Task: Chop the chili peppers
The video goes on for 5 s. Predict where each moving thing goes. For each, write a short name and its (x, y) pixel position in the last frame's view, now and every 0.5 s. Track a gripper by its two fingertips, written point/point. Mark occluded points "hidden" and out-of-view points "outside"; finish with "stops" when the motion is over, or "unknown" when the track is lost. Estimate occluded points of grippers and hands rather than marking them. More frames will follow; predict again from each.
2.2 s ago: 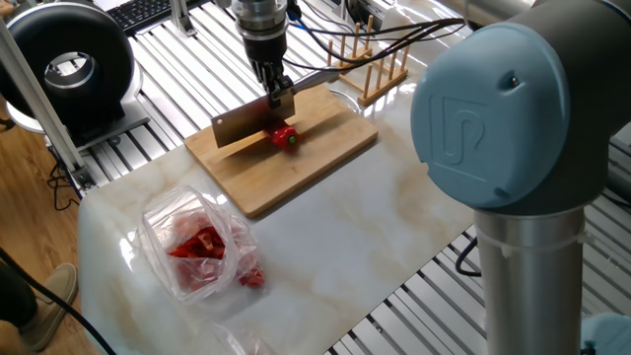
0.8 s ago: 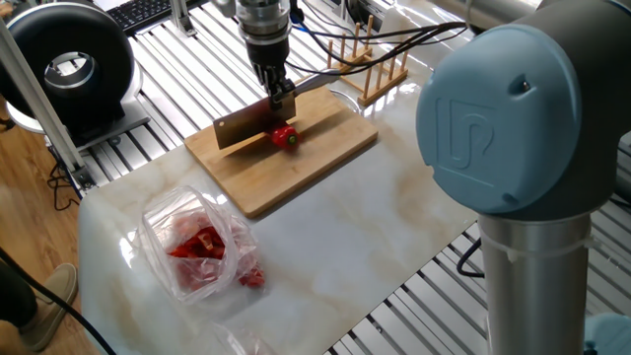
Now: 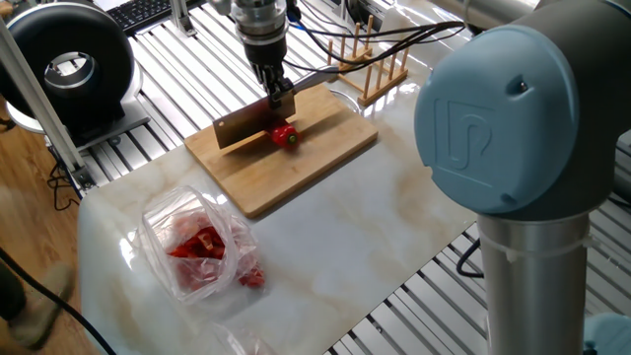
gripper: (275, 107)/(275, 106) (275, 107)/(275, 106) (275, 108)/(275, 108) (273, 109)/(272, 109) (270, 111)/(270, 111) (268, 114)/(268, 113) (265, 115)/(265, 115) (265, 116)/(265, 115) (272, 110)/(272, 110) stops

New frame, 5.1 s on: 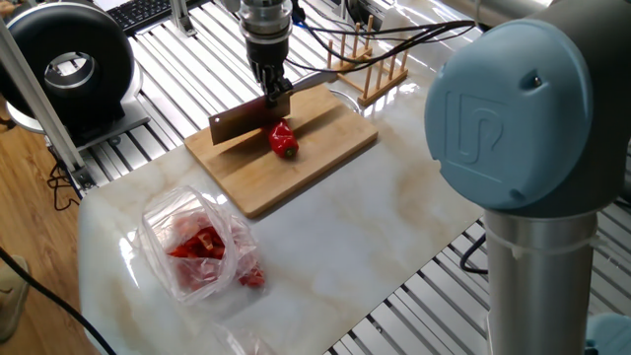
steel cleaver: (262, 110) (264, 106) (266, 104) (268, 101) (269, 100) (269, 98) (275, 102) (276, 107) stops
gripper: (272, 105)/(271, 105) (273, 100)/(272, 99) (276, 96)/(275, 96) (279, 95)/(278, 95) (278, 94)/(278, 94) (279, 92)/(278, 91) (284, 97)/(283, 96) (285, 104)/(285, 103) stops

